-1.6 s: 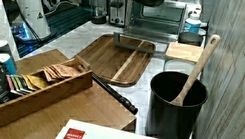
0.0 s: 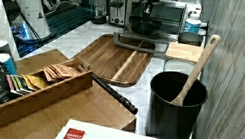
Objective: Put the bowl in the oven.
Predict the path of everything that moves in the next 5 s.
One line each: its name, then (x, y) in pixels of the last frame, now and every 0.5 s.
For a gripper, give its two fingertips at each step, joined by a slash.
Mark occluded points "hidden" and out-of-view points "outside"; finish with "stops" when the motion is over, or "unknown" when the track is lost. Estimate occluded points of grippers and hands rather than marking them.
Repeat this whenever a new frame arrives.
black bowl: (145, 26) (151, 17) (156, 10) (157, 15) (157, 20) (158, 22) stops
robot gripper: (142, 33)/(143, 29) (148, 25)/(149, 22) (154, 18)/(155, 15) (152, 23)/(154, 20) (150, 28)/(153, 25) (149, 29)/(152, 27) (149, 28)/(152, 26) stops

